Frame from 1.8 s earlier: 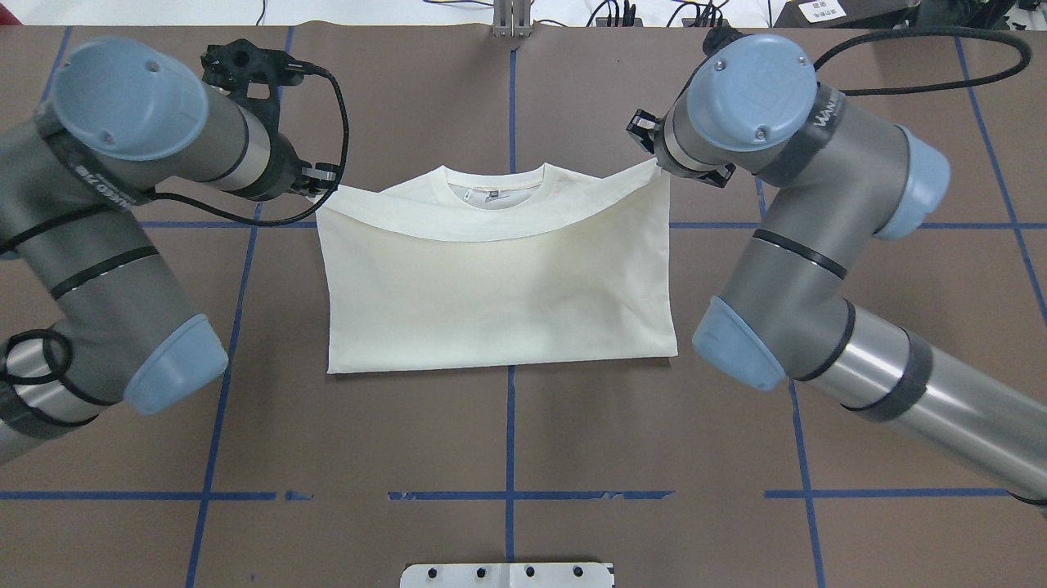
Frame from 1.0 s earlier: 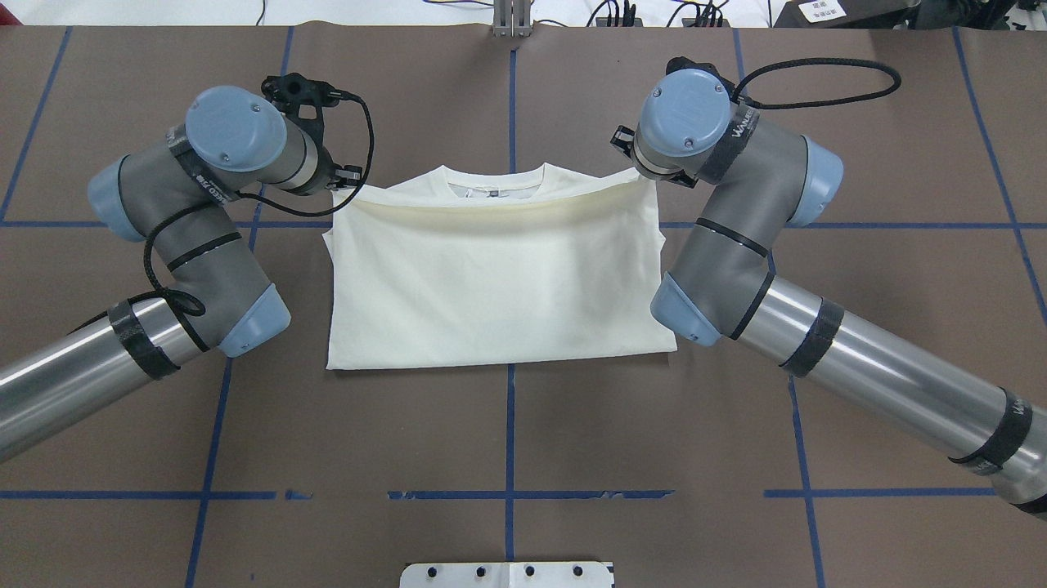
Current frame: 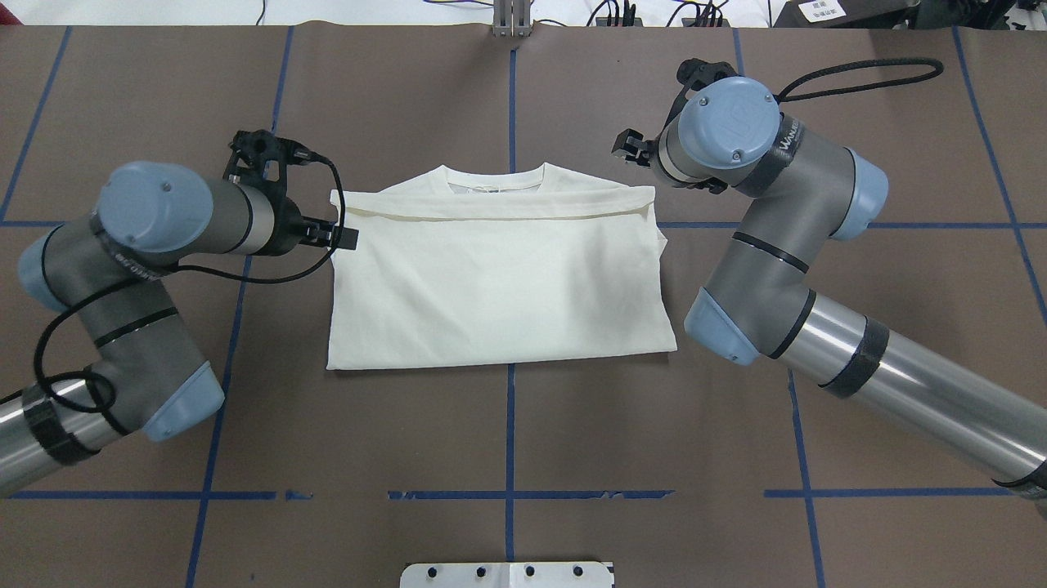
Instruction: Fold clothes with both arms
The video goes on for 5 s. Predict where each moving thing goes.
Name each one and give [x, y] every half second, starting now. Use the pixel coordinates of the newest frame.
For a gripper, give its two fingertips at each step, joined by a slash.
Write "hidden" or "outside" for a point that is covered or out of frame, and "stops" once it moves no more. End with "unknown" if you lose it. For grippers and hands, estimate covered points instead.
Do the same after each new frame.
cream T-shirt: [499, 271] [499, 271] [499, 271] [499, 271] [498, 271] [471, 252] [451, 225] [440, 206] stops
robot's left gripper: [299, 232]/[351, 242] [310, 321]/[348, 323] [335, 359]/[357, 360] [331, 365]/[350, 366] [334, 360]/[336, 360] [288, 252]/[290, 252] [309, 123]/[311, 123] [314, 87]/[322, 89] [291, 91]/[340, 105] stops
robot's right gripper: [631, 160]/[687, 181] [632, 160]/[688, 182] [632, 160]/[689, 182] [633, 160]/[689, 182] [633, 160]/[689, 182] [633, 160]/[689, 182] [630, 159]/[686, 181] [621, 163]/[677, 185] [572, 174]/[620, 200] [546, 189]/[583, 210] [539, 202]/[574, 221]

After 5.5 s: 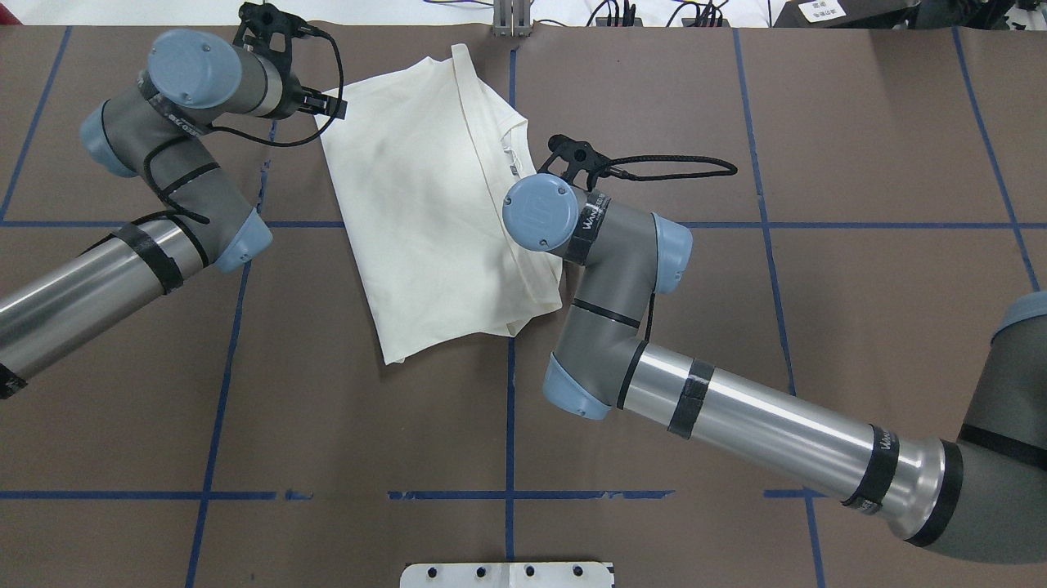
cream T-shirt: [440, 206] [440, 206] [452, 211] [472, 224] [494, 238] [509, 248] stops
robot's right gripper: [541, 212]/[571, 228] [552, 220]/[560, 223] [559, 226]/[560, 226] [597, 274]/[599, 275] [618, 284]/[621, 285] [576, 328]/[625, 336] [565, 389]/[613, 374] [578, 381]/[598, 370] [579, 377]/[590, 371] [585, 364]/[586, 363] [625, 364]/[626, 364]

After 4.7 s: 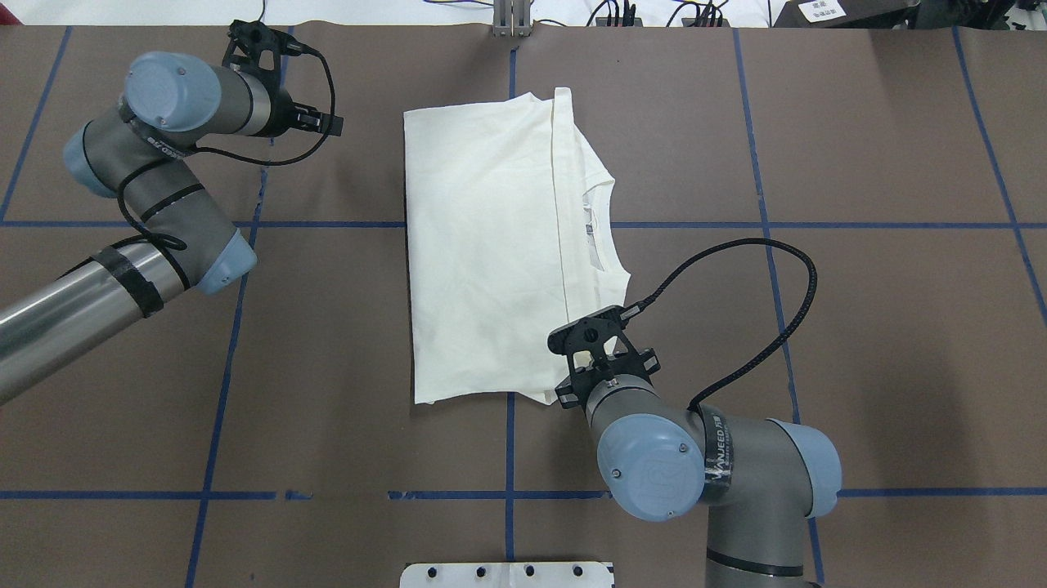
robot's left gripper: [285, 111]/[337, 126] [286, 114]/[338, 129] [290, 116]/[341, 132] [332, 158]/[383, 164] [387, 274]/[437, 262] [408, 370]/[447, 349] [418, 383]/[445, 365] [422, 384]/[449, 367] [429, 399]/[457, 383] [433, 401]/[458, 387] [446, 390]/[447, 390]
robot's right gripper: [596, 359]/[597, 359] [637, 370]/[638, 369] [618, 381]/[646, 383] [569, 356]/[629, 370] [586, 309]/[640, 337] [597, 291]/[649, 323] stops

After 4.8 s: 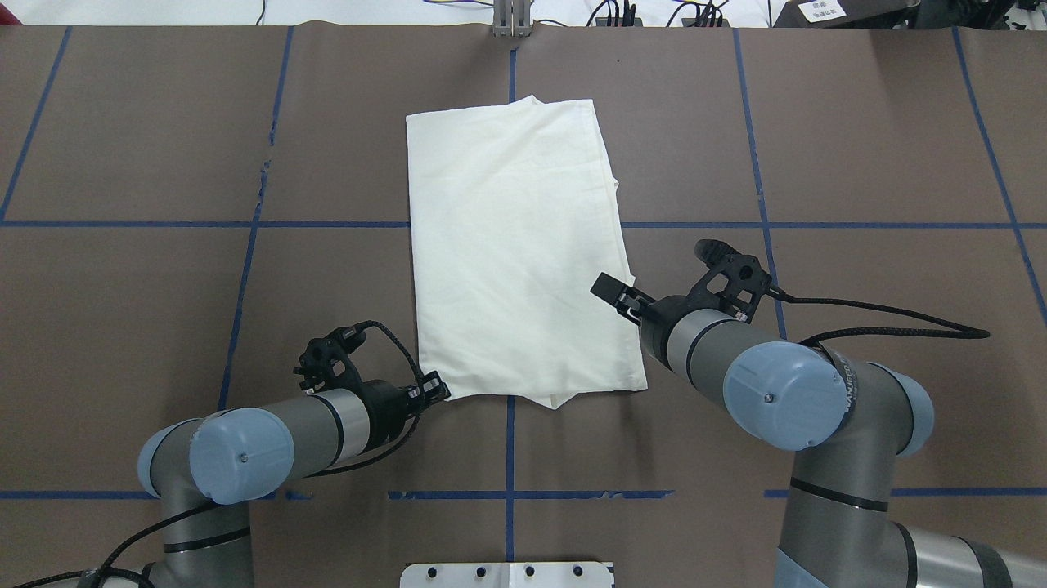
cream T-shirt: [519, 253] [519, 253] [519, 253] [519, 253] [519, 253] [519, 253] [519, 253] [519, 253] [522, 283] [542, 371] [544, 377]
robot's left gripper: [443, 393]/[450, 388] [446, 390]/[447, 389] [447, 390]/[449, 389] [448, 391]/[449, 390] [449, 392]/[450, 391] [449, 393]/[450, 392] [449, 393]/[450, 392] [449, 393]/[450, 393] [438, 402]/[439, 402] [394, 439]/[396, 438] [424, 425]/[426, 424]
robot's right gripper: [602, 286]/[653, 318] [593, 289]/[637, 323] [583, 315]/[626, 351] [583, 344]/[625, 378] [581, 349]/[624, 383] [569, 347]/[609, 379] [564, 337]/[595, 363] [580, 343]/[582, 345] [595, 364]/[597, 366] [621, 444]/[623, 446] [616, 413]/[618, 415]

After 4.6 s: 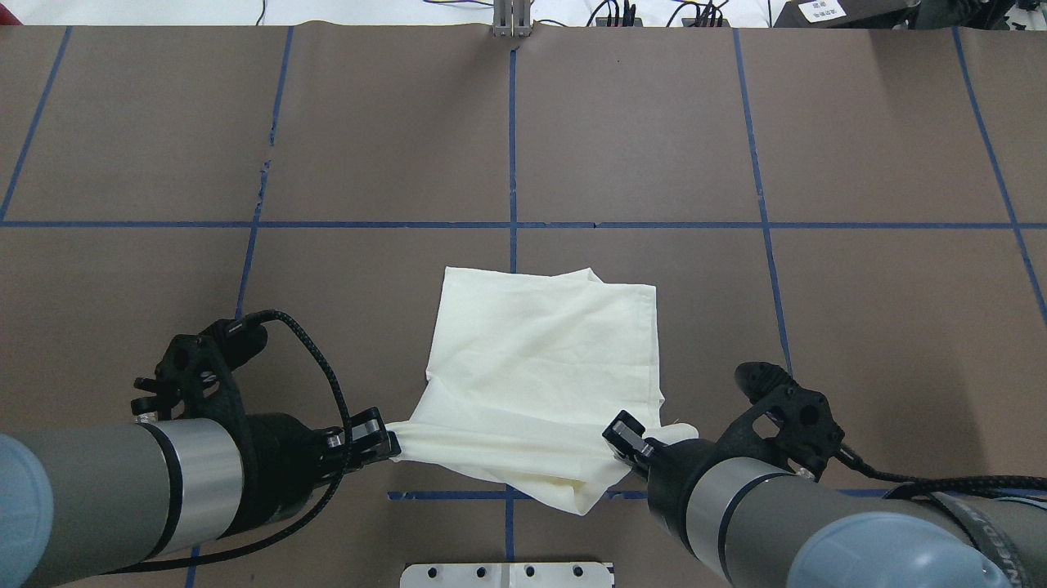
cream T-shirt: [545, 382] [544, 376] [544, 369] [543, 363] [544, 361] stops
robot's left gripper: [394, 441]/[396, 440] [428, 418]/[430, 417] [446, 371]/[448, 371] [448, 331]/[450, 331] [453, 307]/[455, 306] [458, 304]/[459, 304] [464, 304]/[466, 304] [459, 307]/[472, 304] [414, 298]/[477, 294] [405, 295]/[468, 292] [404, 296]/[467, 292]
robot's right gripper: [622, 446]/[625, 449] [614, 404]/[617, 406] [601, 353]/[604, 355] [610, 335]/[612, 337] [617, 335]/[619, 337] [611, 326]/[613, 328] [607, 316]/[609, 317] [593, 298]/[619, 313] [566, 299]/[626, 321] [548, 351]/[611, 363] [562, 340]/[623, 347]

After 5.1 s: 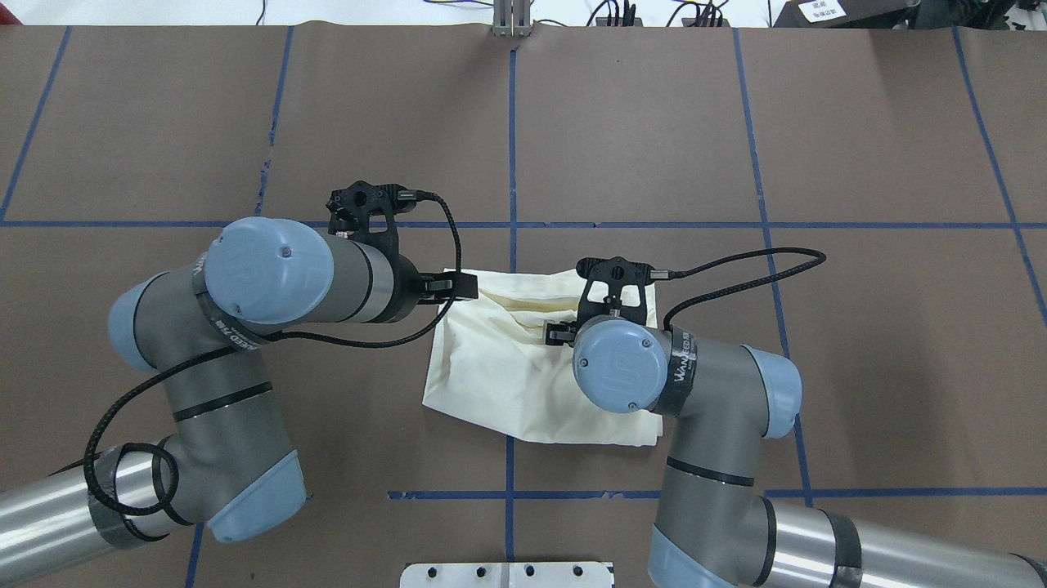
robot's left gripper: [404, 296]/[467, 292] [404, 296]/[467, 292] [405, 301]/[468, 297] [404, 303]/[467, 298] [404, 304]/[467, 299] [403, 304]/[466, 299] [382, 308]/[445, 306] [374, 308]/[437, 308] [374, 310]/[437, 310] [383, 323]/[446, 321] [433, 351]/[486, 341]
robot's right gripper: [568, 329]/[629, 336] [602, 260]/[660, 271] [601, 220]/[660, 235] [558, 270]/[618, 282] [556, 276]/[605, 292] [566, 279]/[591, 288] [575, 282]/[578, 283] [582, 279]/[583, 279] [604, 265]/[605, 265] [592, 225]/[625, 236] [579, 197]/[639, 218]

